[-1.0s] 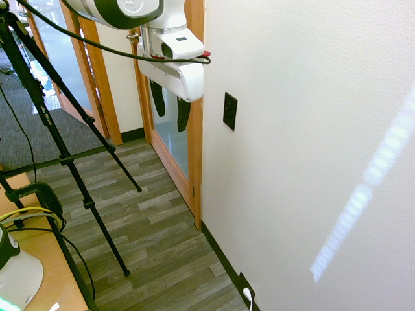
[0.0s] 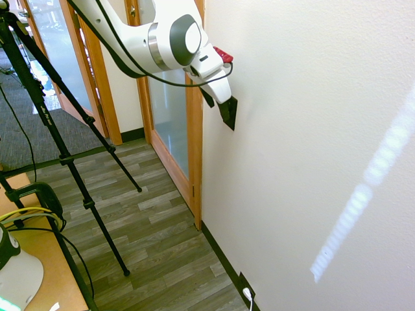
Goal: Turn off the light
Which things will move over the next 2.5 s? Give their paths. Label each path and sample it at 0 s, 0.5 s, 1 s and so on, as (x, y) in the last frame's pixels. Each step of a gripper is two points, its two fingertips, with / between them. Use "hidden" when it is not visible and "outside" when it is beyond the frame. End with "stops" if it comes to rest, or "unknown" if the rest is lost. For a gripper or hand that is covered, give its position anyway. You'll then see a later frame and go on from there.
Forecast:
gripper: (226, 116)/(213, 105) (230, 112)/(219, 103) (232, 104)/(224, 99) (228, 107)/(227, 105) (227, 113)/(227, 113) (226, 114)/(225, 114)

